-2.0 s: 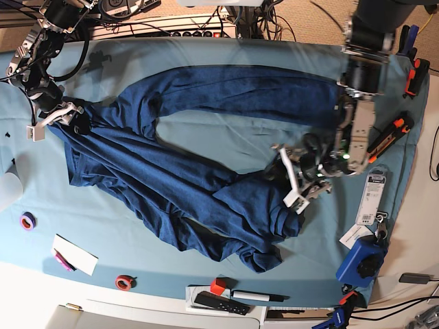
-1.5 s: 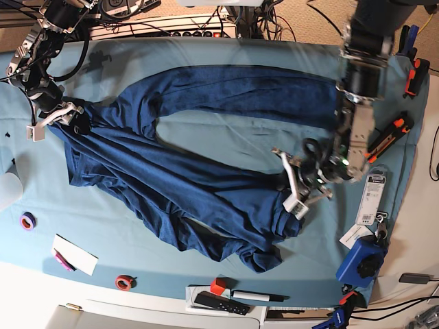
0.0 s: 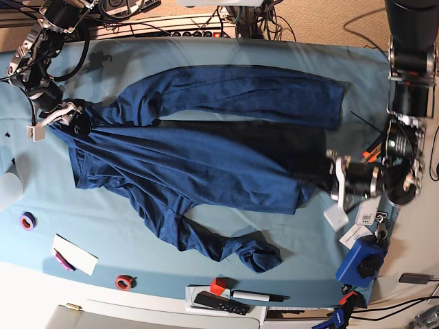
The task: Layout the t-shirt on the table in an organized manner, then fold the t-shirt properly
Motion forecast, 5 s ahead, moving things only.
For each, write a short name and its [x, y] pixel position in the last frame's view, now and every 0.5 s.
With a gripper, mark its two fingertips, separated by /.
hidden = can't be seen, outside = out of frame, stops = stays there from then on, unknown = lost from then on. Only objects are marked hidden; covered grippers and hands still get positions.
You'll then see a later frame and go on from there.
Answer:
robot's left gripper: [294, 181]/[293, 180] [300, 149]/[293, 140] [313, 184]/[304, 174] [387, 232]/[374, 226] [381, 199]/[370, 193] [332, 165]/[323, 160] [328, 172]/[316, 167] [361, 208]/[349, 202] [357, 207]/[345, 201] [327, 191]/[316, 185] [284, 187]/[271, 175]
robot's right gripper: [92, 127]/[78, 124] [92, 127]/[78, 124] [91, 129]/[77, 126] [72, 140]/[57, 138] [66, 144]/[51, 141] [66, 122]/[57, 118] [153, 145]/[147, 147] [268, 166]/[251, 180] [268, 159]/[266, 160] [248, 184]/[246, 185] [251, 165]/[241, 172]

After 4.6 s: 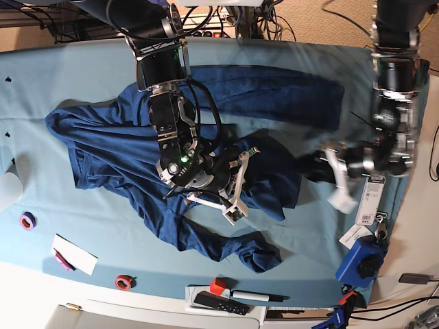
robot's left gripper: [312, 183]/[301, 175] [283, 191]/[271, 179] [284, 201]/[272, 189] [270, 184]/[260, 176] [275, 229]/[273, 228] [294, 290]/[293, 289] [305, 253]/[304, 252] [311, 210]/[299, 200] [323, 198]/[309, 188] [302, 180]/[293, 175] [313, 233]/[311, 233]
robot's right gripper: [245, 180]/[244, 181] [250, 159]/[240, 166] [218, 161]/[217, 162] [225, 160]/[223, 161] [235, 165]/[233, 166] [269, 147]/[268, 148] [278, 154]/[265, 168] [216, 185]/[199, 192] [178, 159]/[164, 164] [191, 155]/[178, 162] [182, 148]/[168, 154]

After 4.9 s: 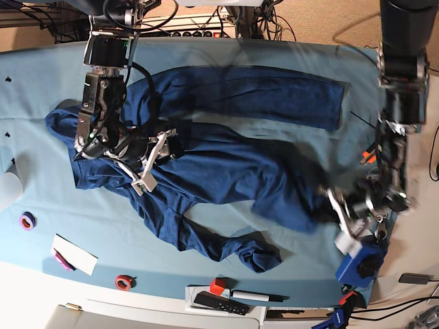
robot's left gripper: [314, 218]/[313, 217] [298, 262]/[297, 262] [290, 251]/[289, 250] [223, 235]/[222, 234] [173, 246]/[172, 244] [218, 274]/[197, 255] [287, 236]/[274, 225] [273, 217]/[259, 207] [238, 214]/[224, 203] [219, 213]/[206, 202] [200, 198]/[199, 197]

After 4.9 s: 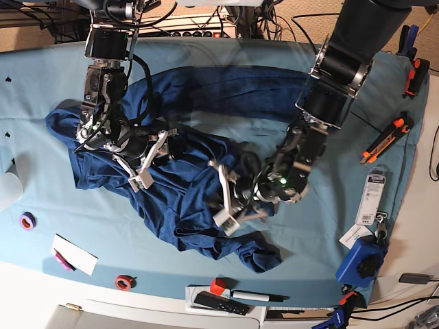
blue long-sleeved t-shirt: [194, 159] [195, 159] [195, 159] [196, 159] [200, 158] [204, 157] stops
robot's left gripper: [212, 209]/[211, 208] [205, 183]/[204, 182] [234, 157]/[234, 156] [271, 169]/[271, 168] [327, 186]/[327, 185] [329, 156]/[329, 156] [345, 158]/[338, 154] [332, 218]/[321, 213] [293, 247]/[278, 240] [292, 227]/[280, 223] [266, 242]/[255, 236]
robot's right gripper: [181, 149]/[166, 154] [180, 149]/[166, 155] [180, 150]/[165, 155] [179, 150]/[164, 156] [176, 186]/[161, 191] [174, 189]/[158, 194] [171, 185]/[155, 190] [172, 182]/[156, 187] [174, 168]/[158, 173] stops

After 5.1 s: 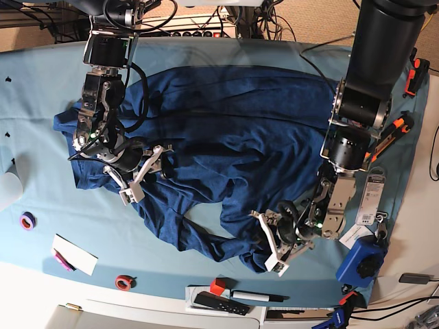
robot's left gripper: [264, 247]/[253, 241] [267, 240]/[251, 231] [249, 233]/[248, 232] [294, 260]/[293, 259] [330, 251]/[329, 251] [316, 230]/[308, 226] stops
robot's right gripper: [174, 168]/[158, 173] [174, 168]/[159, 173] [174, 168]/[159, 173] [173, 168]/[158, 173] [165, 182]/[150, 186] [150, 214]/[128, 215] [153, 209]/[149, 209] [97, 218]/[96, 218] [85, 245]/[84, 245] [96, 258]/[78, 255] [92, 236]/[75, 234]

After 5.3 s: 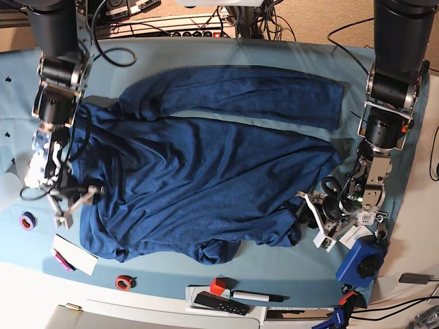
robot's left gripper: [309, 229]/[301, 225] [308, 228]/[300, 225] [308, 228]/[299, 225] [318, 237]/[304, 232] [327, 250]/[313, 249] [296, 242]/[283, 240] [294, 260]/[280, 258] [292, 241]/[282, 239] [290, 262]/[288, 262] [299, 275]/[291, 274] [298, 275]/[288, 273]
robot's right gripper: [100, 198]/[84, 196] [80, 196]/[79, 196] [58, 211]/[54, 209] [50, 205]/[35, 199] [102, 226]/[91, 224] [142, 210]/[132, 209] [151, 174]/[142, 173] stops

